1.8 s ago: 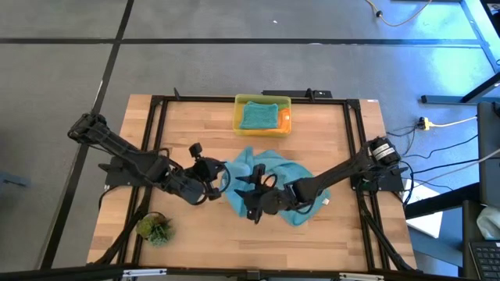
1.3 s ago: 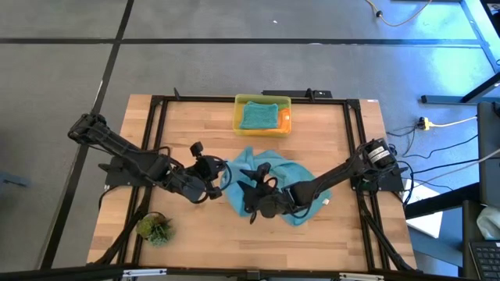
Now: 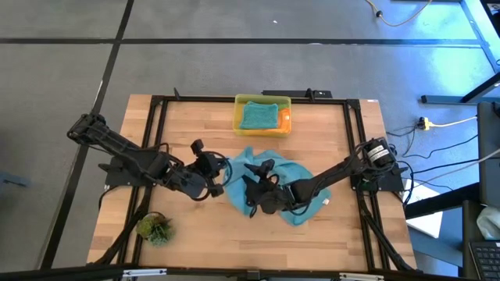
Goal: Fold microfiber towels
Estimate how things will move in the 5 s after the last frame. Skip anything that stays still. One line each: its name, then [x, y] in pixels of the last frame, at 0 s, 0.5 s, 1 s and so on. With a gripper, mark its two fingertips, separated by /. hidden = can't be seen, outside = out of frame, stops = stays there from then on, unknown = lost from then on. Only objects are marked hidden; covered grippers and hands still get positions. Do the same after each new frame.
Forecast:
robot's left gripper: [229, 160]/[229, 160] [230, 160]/[230, 160] [230, 161]/[230, 161] [224, 173]/[225, 175] [215, 184]/[215, 186] [214, 193]/[215, 195] [219, 187]/[223, 192] [221, 175]/[228, 182] [225, 171]/[232, 177] [229, 176]/[230, 177] [223, 187]/[223, 187]
robot's right gripper: [242, 175]/[245, 165] [240, 171]/[244, 161] [234, 172]/[234, 172] [235, 171]/[235, 171] [235, 170]/[235, 170] stops

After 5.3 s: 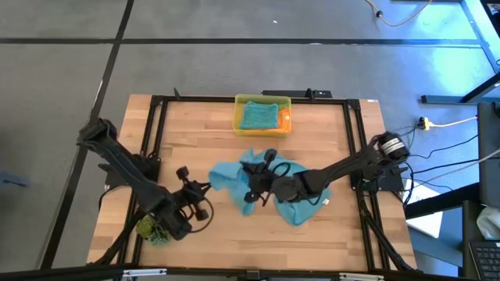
light blue microfiber towel: [244, 176] [241, 159] [237, 142] [244, 163] [245, 189] [243, 201] [243, 202] [244, 201] [244, 201] [244, 203] [243, 205]
robot's left gripper: [214, 183]/[214, 183] [196, 157]/[196, 157] [183, 113]/[183, 113] [191, 154]/[191, 154] [193, 217]/[193, 217] [189, 234]/[189, 234] [192, 235]/[192, 235] [197, 230]/[197, 230] stops
robot's right gripper: [239, 164]/[239, 164] [256, 153]/[257, 152] [265, 127]/[265, 127] [262, 161]/[262, 161] [268, 214]/[268, 214] [265, 234]/[265, 234] [266, 233]/[266, 233] [266, 233]/[266, 232] [267, 231]/[267, 229] [269, 236]/[267, 228] [278, 250]/[274, 240]

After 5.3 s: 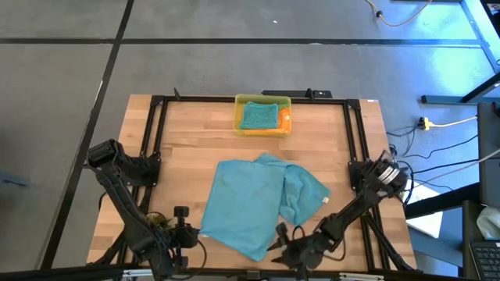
light blue microfiber towel: [242, 207] [242, 207] [242, 207] [241, 210] [238, 219] [239, 213] [241, 203] [241, 198] stops
robot's left gripper: [199, 231]/[199, 231] [200, 231]/[200, 231] [200, 232]/[200, 232] [199, 234]/[199, 234] [195, 258]/[195, 258] [199, 232]/[199, 232] [204, 190]/[204, 190] [213, 175]/[213, 175] [213, 173]/[213, 174] [215, 172]/[216, 176] [235, 205]/[234, 211]
robot's right gripper: [273, 260]/[269, 250] [266, 263]/[262, 254] [262, 254]/[260, 248] [262, 252]/[262, 252] [263, 266]/[263, 266] [264, 242]/[264, 242] [267, 207]/[267, 206] [271, 188]/[271, 187] [274, 187]/[274, 186] [273, 187]/[275, 183] [270, 186]/[272, 179]

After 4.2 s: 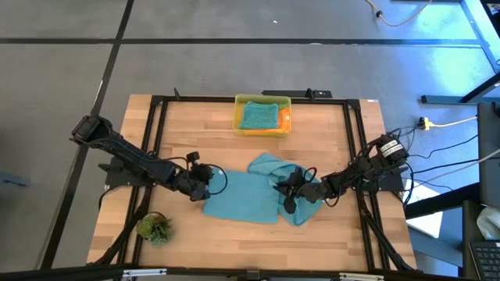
light blue microfiber towel: [242, 196] [242, 196] [242, 195] [242, 195] [242, 195] [242, 195] [241, 195] [236, 197] [232, 198] [230, 200] [229, 203]
robot's left gripper: [213, 171]/[214, 174] [222, 182]/[223, 187] [245, 215]/[244, 221] [271, 221]/[269, 231] [271, 216]/[269, 226] [269, 214]/[268, 222] [265, 224]/[265, 224] [250, 224]/[250, 224] [244, 228]/[244, 228] [238, 232]/[238, 232] [236, 234]/[236, 234]
robot's right gripper: [273, 187]/[274, 185] [272, 187]/[273, 182] [270, 185]/[272, 176] [270, 184]/[272, 175] [270, 184]/[272, 175] [270, 184]/[272, 175] [271, 189]/[271, 179] [271, 217]/[268, 206] [265, 227]/[261, 217] [261, 233]/[255, 218] [263, 231]/[255, 216]

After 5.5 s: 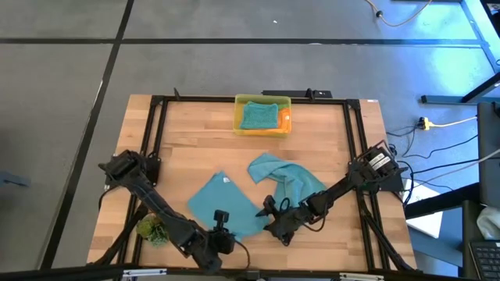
light blue microfiber towel: [228, 205] [225, 207] [224, 208] [230, 203] [239, 194] [236, 208] [227, 210] [224, 205] [227, 201] stops
robot's left gripper: [235, 236]/[235, 236] [233, 233]/[233, 233] [221, 236]/[221, 236] [225, 226]/[225, 226] [240, 208]/[240, 208] [229, 234]/[229, 234] [208, 241]/[208, 241] [202, 202]/[202, 202] [208, 190]/[208, 191] [206, 184]/[208, 190] [217, 199]/[217, 206]
robot's right gripper: [264, 225]/[257, 213] [261, 218]/[259, 213] [259, 225]/[259, 225] [264, 225]/[264, 224] [273, 197]/[272, 197] [270, 229]/[270, 228] [250, 229]/[250, 229] [242, 197]/[242, 197] [247, 191]/[247, 191] [246, 189]/[247, 182] [245, 191]/[246, 180]

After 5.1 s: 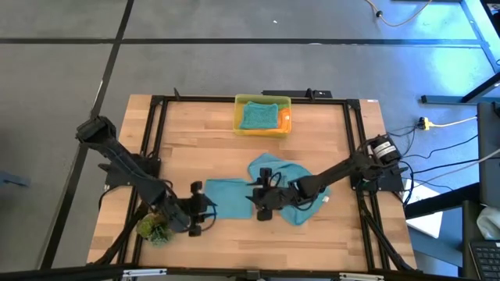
light blue microfiber towel: [228, 198] [228, 198] [228, 198] [228, 198] [229, 198] [231, 197] [234, 196] [237, 195] [238, 196] [241, 193] [252, 173]
robot's left gripper: [217, 205]/[217, 212] [215, 215]/[214, 223] [208, 211]/[207, 221] [211, 208]/[210, 217] [213, 207]/[213, 209] [214, 209]/[214, 209] [220, 208]/[220, 208] [226, 208]/[226, 208] [223, 210]/[223, 210] [225, 203]/[225, 203] [238, 164]/[238, 164]
robot's right gripper: [246, 195]/[247, 184] [250, 208]/[250, 196] [251, 210]/[251, 199] [251, 209]/[252, 198] [254, 219]/[253, 208] [254, 225]/[252, 212] [248, 222]/[247, 204] [248, 215]/[249, 197] [248, 209]/[249, 203] [248, 205]/[248, 205] [261, 172]/[261, 172]

